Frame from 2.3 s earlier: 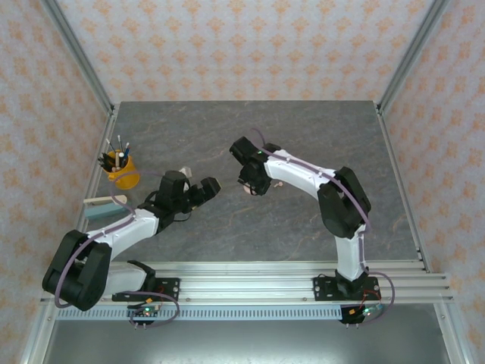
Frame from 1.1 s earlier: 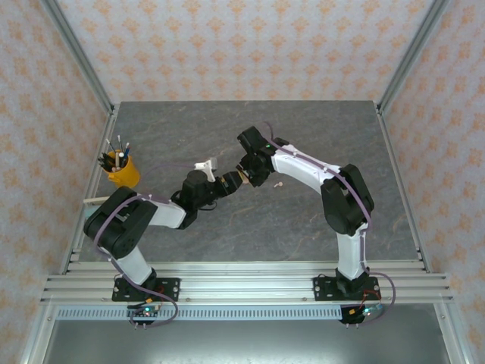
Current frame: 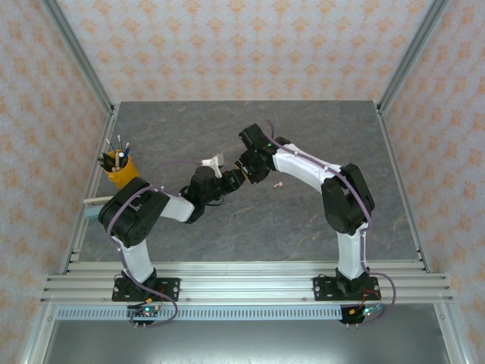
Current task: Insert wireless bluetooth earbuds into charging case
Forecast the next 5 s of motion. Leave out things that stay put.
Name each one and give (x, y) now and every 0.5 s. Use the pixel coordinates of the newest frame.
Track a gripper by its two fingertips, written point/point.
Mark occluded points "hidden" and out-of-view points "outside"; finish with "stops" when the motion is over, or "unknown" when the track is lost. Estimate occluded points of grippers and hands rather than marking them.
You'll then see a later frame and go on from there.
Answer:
pink charging case: (243, 174) (241, 166) (242, 162) (242, 161) (243, 160) (244, 159) (247, 157) stops
left gripper: (246, 177)/(242, 171) (245, 170)/(242, 166) (245, 165)/(244, 162) (246, 165)/(244, 161) (246, 164)/(245, 160) (247, 163)/(246, 160) (250, 162)/(249, 159) stops
right gripper: (237, 165)/(250, 181) (254, 156)/(265, 171) (256, 156)/(260, 166) (252, 157)/(253, 164) (251, 158)/(251, 164) (253, 158)/(253, 165) (254, 157)/(254, 163) stops

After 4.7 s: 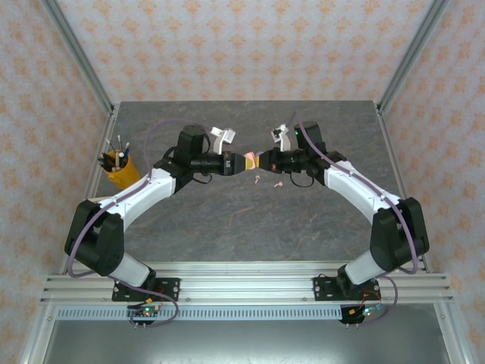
right gripper: (255, 158)/(255, 163) (256, 155)/(257, 160) (258, 154)/(259, 160) (260, 155)/(262, 162) (260, 155)/(263, 162) (258, 153)/(261, 161) (258, 153)/(261, 160) (258, 153)/(261, 160) (258, 153)/(261, 160) (264, 146)/(267, 155) (287, 146)/(287, 154)

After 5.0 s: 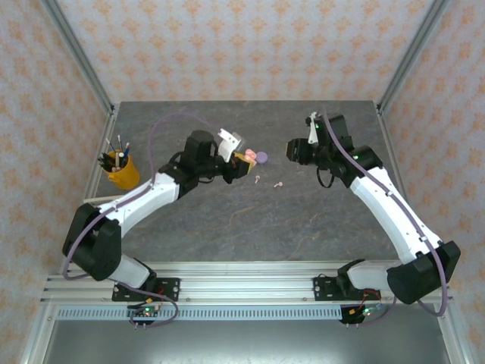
pink charging case: (250, 157) (254, 155) (248, 154) (247, 153) (247, 154) (249, 150) (252, 144) (254, 146) (258, 158) (256, 161) (254, 161)
left gripper: (254, 163)/(248, 157) (259, 162)/(250, 155) (254, 161)/(244, 154) (253, 160)/(243, 153) (252, 161)/(243, 154) (254, 156)/(246, 150) (256, 150)/(250, 145) (258, 151)/(254, 146) (258, 162)/(258, 158) (256, 165)/(256, 160) (253, 167)/(254, 161)
right gripper: (287, 146)/(287, 154) (294, 155)/(293, 162) (291, 154)/(290, 161) (290, 152)/(289, 159) (286, 145)/(284, 154) (281, 141)/(280, 150) (277, 138)/(276, 146) (273, 138)/(272, 146) (268, 144)/(268, 152) (266, 149)/(266, 156) (263, 153)/(263, 160)

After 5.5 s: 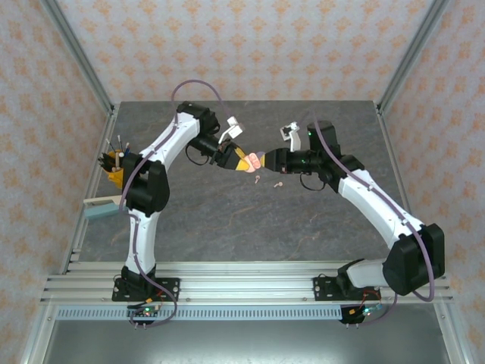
pink charging case: (252, 162) (251, 162) (250, 162) (249, 162) (250, 159) (260, 156) (278, 154) (289, 156) (289, 154) (289, 150) (284, 145)
left gripper: (249, 168)/(251, 161) (249, 167)/(250, 161) (248, 167)/(250, 160) (247, 167)/(249, 160) (246, 171)/(249, 157) (246, 160)/(251, 147) (254, 148)/(259, 137) (272, 154)/(270, 140) (272, 144)/(262, 122) (232, 113)/(229, 95) (220, 111)/(220, 96)
right gripper: (261, 158)/(261, 164) (258, 158)/(259, 164) (256, 158)/(256, 164) (254, 158)/(255, 164) (255, 157)/(255, 163) (265, 154)/(266, 160) (283, 152)/(284, 159) (294, 154)/(294, 161) (294, 153)/(294, 159) (295, 149)/(295, 156) (290, 143)/(291, 150)

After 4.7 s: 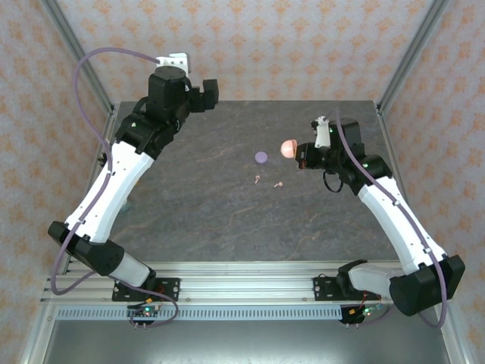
pink charging case: (289, 149) (282, 141) (273, 138) (265, 140) (261, 143) (257, 145) (253, 153) stops
left gripper: (217, 101)/(216, 85) (222, 118)/(222, 102) (231, 134)/(226, 117) (239, 150)/(227, 129) (244, 163)/(231, 139) (247, 166)/(238, 145) (248, 165)/(242, 148) (249, 163)/(245, 150) stops
right gripper: (295, 147)/(295, 154) (287, 139)/(288, 146) (277, 135)/(279, 141) (268, 136)/(271, 142) (264, 140)/(267, 146) (260, 142)/(264, 149) (256, 150)/(259, 156) (254, 151)/(258, 158) (253, 152)/(257, 158) (253, 151)/(257, 159) (259, 149)/(260, 157)

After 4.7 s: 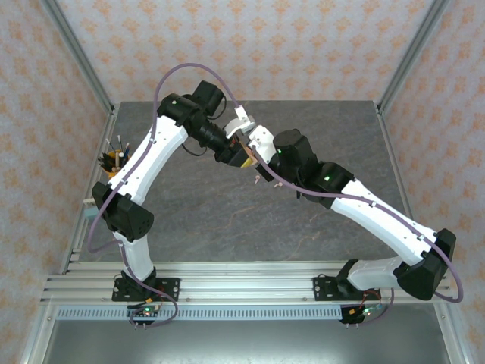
pink charging case: (250, 155) (250, 153) (237, 139) (226, 142) (219, 143) stops
left gripper: (251, 162)/(247, 153) (251, 161)/(248, 152) (242, 147)/(233, 139) (232, 149)/(222, 143) (227, 149)/(212, 143) stops
right gripper: (253, 151)/(257, 159) (264, 147)/(261, 155) (271, 152)/(271, 163) (259, 167)/(266, 174) (251, 175)/(262, 179) (251, 176)/(260, 180) (252, 176)/(260, 179) (254, 177)/(259, 180) (256, 178)/(260, 181) (260, 180)/(264, 182) (264, 181)/(268, 184)

